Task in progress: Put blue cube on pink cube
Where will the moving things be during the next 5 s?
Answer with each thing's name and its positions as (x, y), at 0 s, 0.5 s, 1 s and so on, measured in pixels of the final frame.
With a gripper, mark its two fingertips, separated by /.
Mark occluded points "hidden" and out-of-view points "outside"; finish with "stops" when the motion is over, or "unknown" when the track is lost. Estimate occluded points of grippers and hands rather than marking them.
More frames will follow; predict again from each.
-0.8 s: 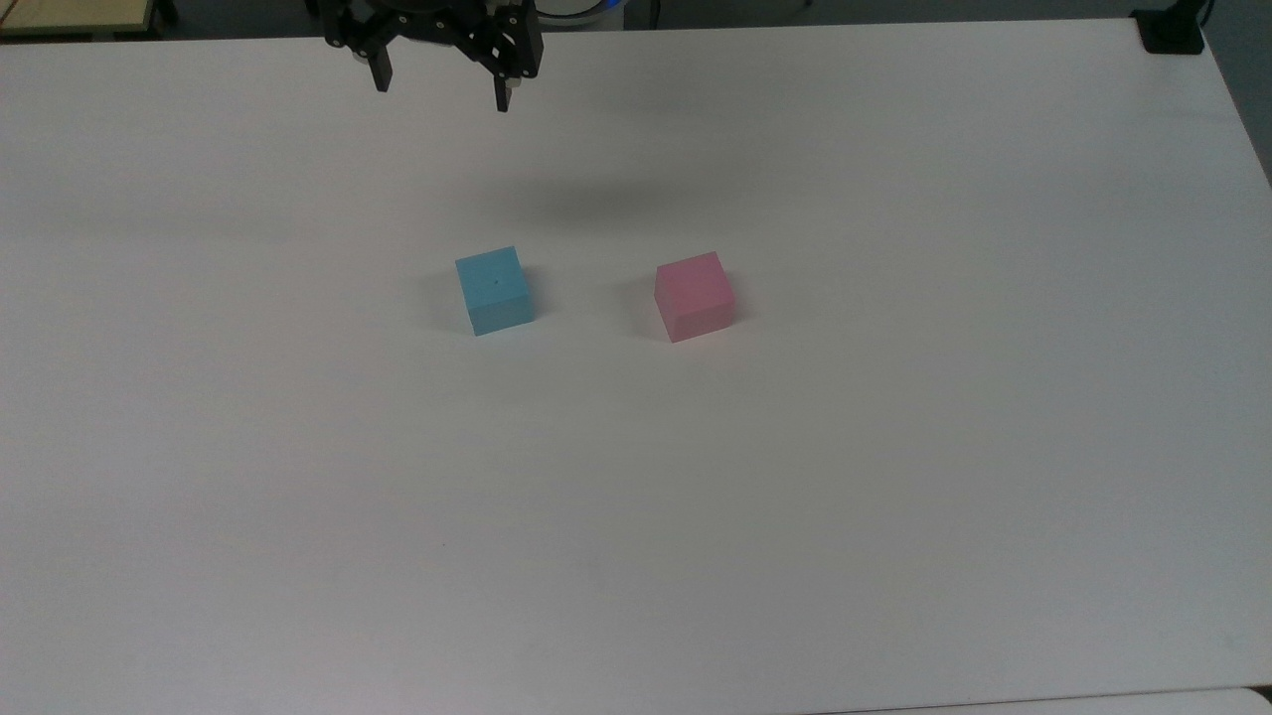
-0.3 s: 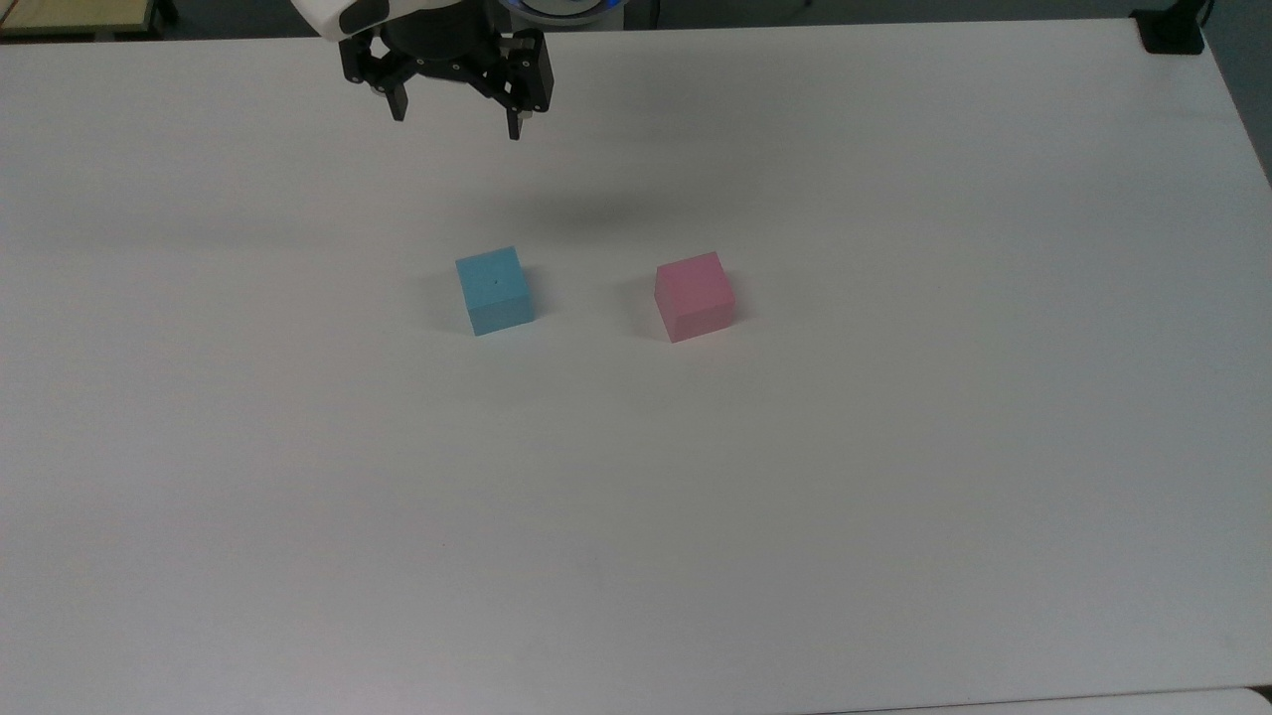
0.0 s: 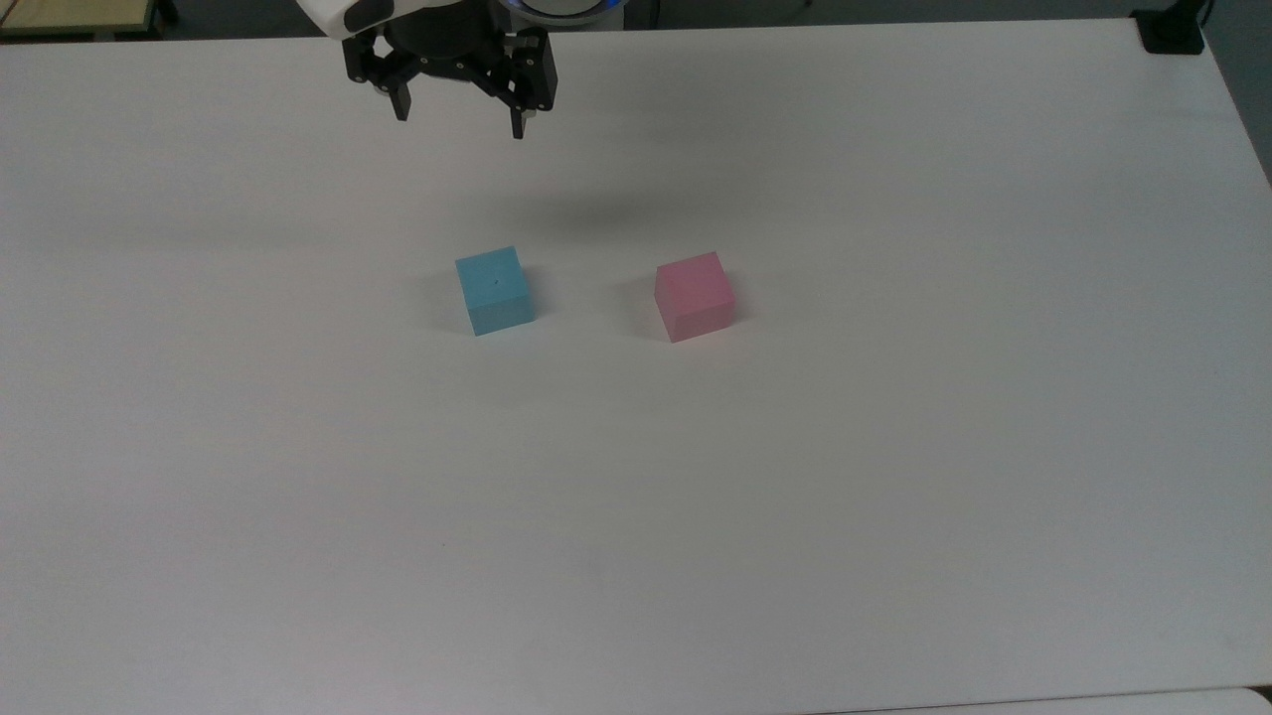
blue cube: (495, 290) (495, 290) (495, 290) (495, 290) (495, 290) (491, 252) (505, 206) (628, 195) (697, 210) (706, 242) (703, 260)
gripper: (409, 114)/(514, 132) (441, 120)/(546, 134) (477, 220)/(573, 229) (447, 282)/(534, 279) (449, 297)/(522, 292) (455, 265)/(517, 263) (455, 193)/(524, 194) (612, 194)/(680, 196) (664, 208)/(729, 209) (668, 247)/(727, 248) (669, 267)/(726, 267)

